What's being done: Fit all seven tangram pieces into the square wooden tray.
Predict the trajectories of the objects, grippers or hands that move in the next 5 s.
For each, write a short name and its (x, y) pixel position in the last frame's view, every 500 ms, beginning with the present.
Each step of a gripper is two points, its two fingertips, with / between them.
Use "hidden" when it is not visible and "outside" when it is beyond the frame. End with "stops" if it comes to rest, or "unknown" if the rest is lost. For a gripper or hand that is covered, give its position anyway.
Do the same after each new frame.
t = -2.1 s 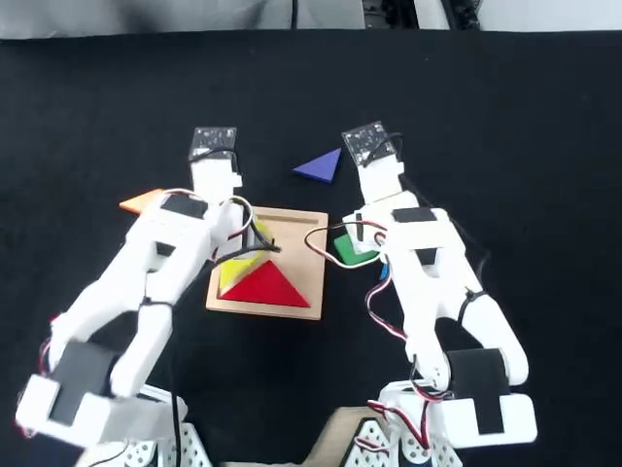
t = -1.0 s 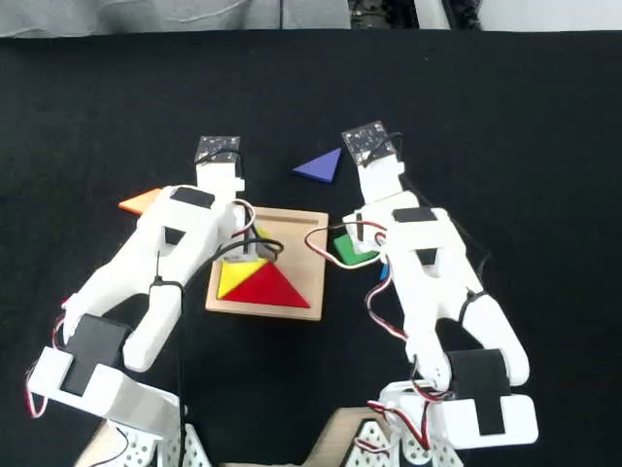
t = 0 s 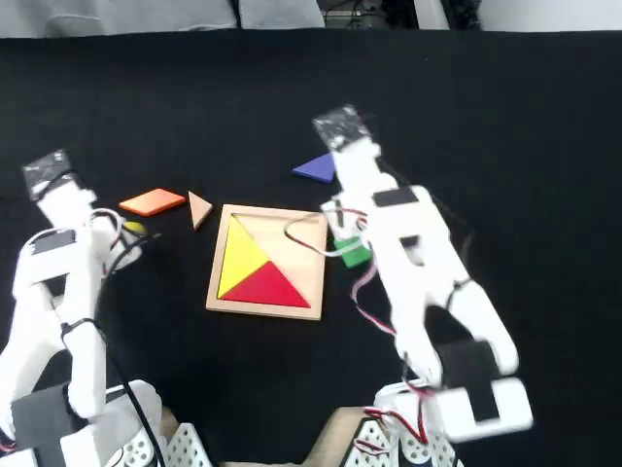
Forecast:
orange parallelogram: (153, 202) (153, 202) (153, 202) (153, 202) (153, 202) (153, 202) (149, 198) (143, 189) (144, 186) stops
large yellow triangle: (239, 258) (231, 264) (225, 268) stops
square wooden tray: (269, 262) (261, 266) (257, 269) stops
left gripper: (103, 270)/(140, 251) (103, 271)/(133, 258) (105, 263)/(132, 253) (110, 238)/(139, 231) (115, 214)/(146, 210) (122, 202)/(153, 202) (126, 202)/(155, 202) (124, 193)/(139, 198) (122, 179)/(142, 186) (122, 173)/(146, 183) (125, 180)/(150, 193)
right gripper: (356, 236)/(373, 231) (331, 233)/(348, 226) (321, 231)/(337, 224) (333, 231)/(349, 224) (344, 231)/(360, 224) (351, 231)/(367, 224) stops

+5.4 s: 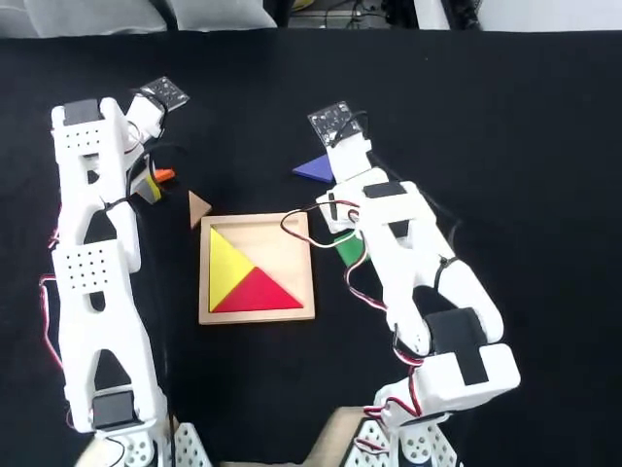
orange parallelogram: (144, 181) (149, 184) (148, 194) (140, 225) (142, 255) (149, 259) stops
left gripper: (128, 185)/(154, 201) (131, 185)/(154, 201) (129, 193)/(149, 210) (122, 224)/(148, 238) (118, 254)/(159, 257) (121, 259)/(167, 256) (139, 260)/(185, 252) (134, 264)/(176, 255) (123, 260)/(164, 250) (125, 252)/(168, 243) (138, 255)/(181, 244)

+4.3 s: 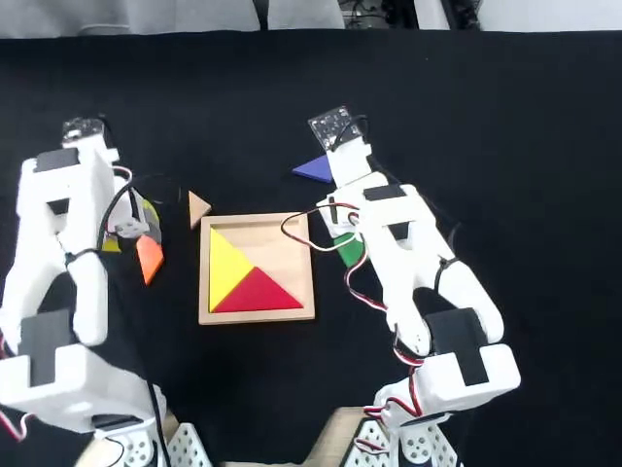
orange parallelogram: (149, 259) (149, 259) (149, 259) (150, 260) (152, 252) (146, 256) (150, 254) (156, 251) (173, 244) (245, 252) (283, 265)
left gripper: (116, 251)/(158, 242) (138, 254)/(182, 243) (137, 256)/(180, 245) (136, 260)/(179, 252) (137, 259)/(177, 250) (128, 267)/(168, 255) (134, 260)/(173, 249) (140, 252)/(174, 242) (155, 241)/(189, 233) (228, 248)/(262, 240) (269, 264)/(302, 256)
right gripper: (351, 234)/(367, 228) (351, 234)/(367, 228) (351, 234)/(367, 228) (351, 234)/(367, 228) (351, 234)/(367, 228) (351, 234)/(367, 228) (351, 234)/(367, 228) (353, 234)/(370, 227) (365, 230)/(382, 224) (393, 234)/(411, 230) (405, 236)/(423, 234)

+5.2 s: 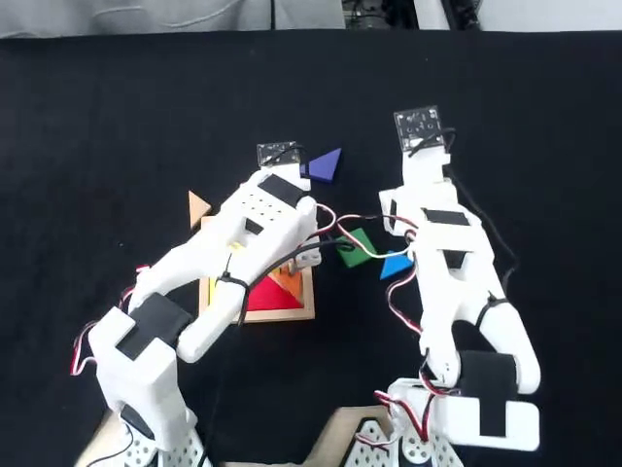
orange parallelogram: (286, 271) (285, 270) (285, 270) (285, 270) (285, 270) (286, 271) (286, 272) (286, 274) (287, 275) (300, 259) (345, 225)
left gripper: (273, 271)/(305, 264) (185, 253)/(221, 241) (106, 276)/(138, 263) (86, 333)/(108, 321) stops
right gripper: (404, 236)/(423, 234) (384, 239)/(403, 234) (334, 260)/(356, 248) (279, 287)/(306, 267) (276, 286)/(305, 265) (279, 284)/(305, 263) (279, 282)/(304, 262) (275, 282)/(302, 263) (273, 282)/(300, 264) (288, 266)/(315, 249) (334, 227)/(361, 215)

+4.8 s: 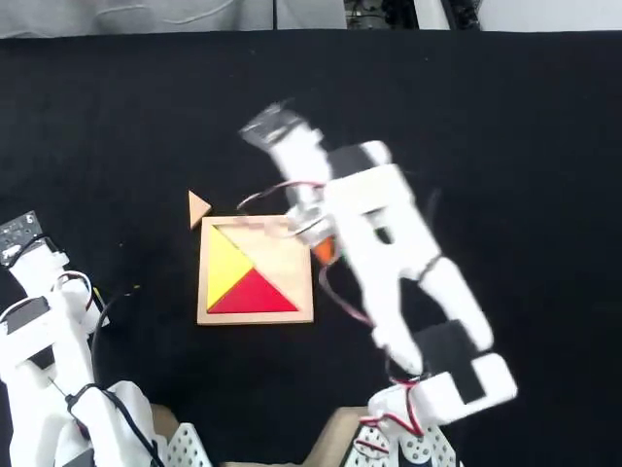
orange parallelogram: (321, 238) (382, 204) (381, 204) (380, 203) (380, 203) (378, 207) (384, 208) (395, 206) (402, 206) (404, 206) (404, 199)
right gripper: (310, 242)/(336, 228) (370, 204)/(398, 197) (368, 202)/(398, 195) (367, 200)/(397, 193) (365, 199)/(397, 192) (360, 202)/(394, 194) (364, 205)/(398, 197) (379, 202)/(412, 195) (384, 201)/(416, 195) (385, 199)/(415, 196) (386, 188)/(416, 187)

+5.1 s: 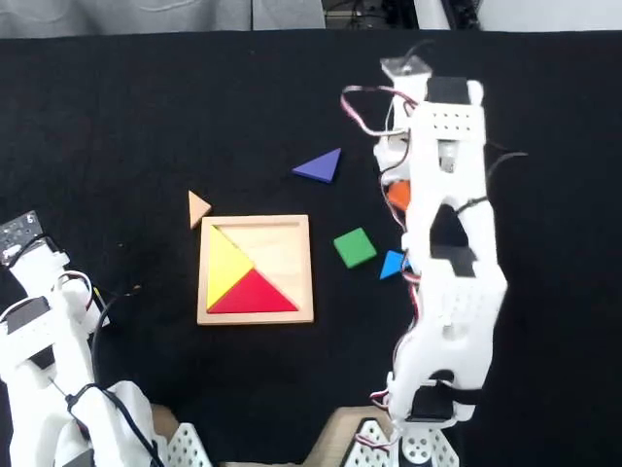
orange parallelogram: (403, 197) (363, 222) (300, 279) (292, 282) (292, 291) hidden hidden hidden hidden hidden (288, 288)
right gripper: (387, 185)/(416, 185) (347, 212)/(377, 212) (285, 273)/(314, 271) (277, 276)/(306, 275) (276, 283)/(305, 282) (274, 295)/(305, 291) (273, 306)/(304, 300) (271, 315)/(304, 307) (271, 312)/(303, 305) (271, 299)/(302, 293) (267, 283)/(299, 276)

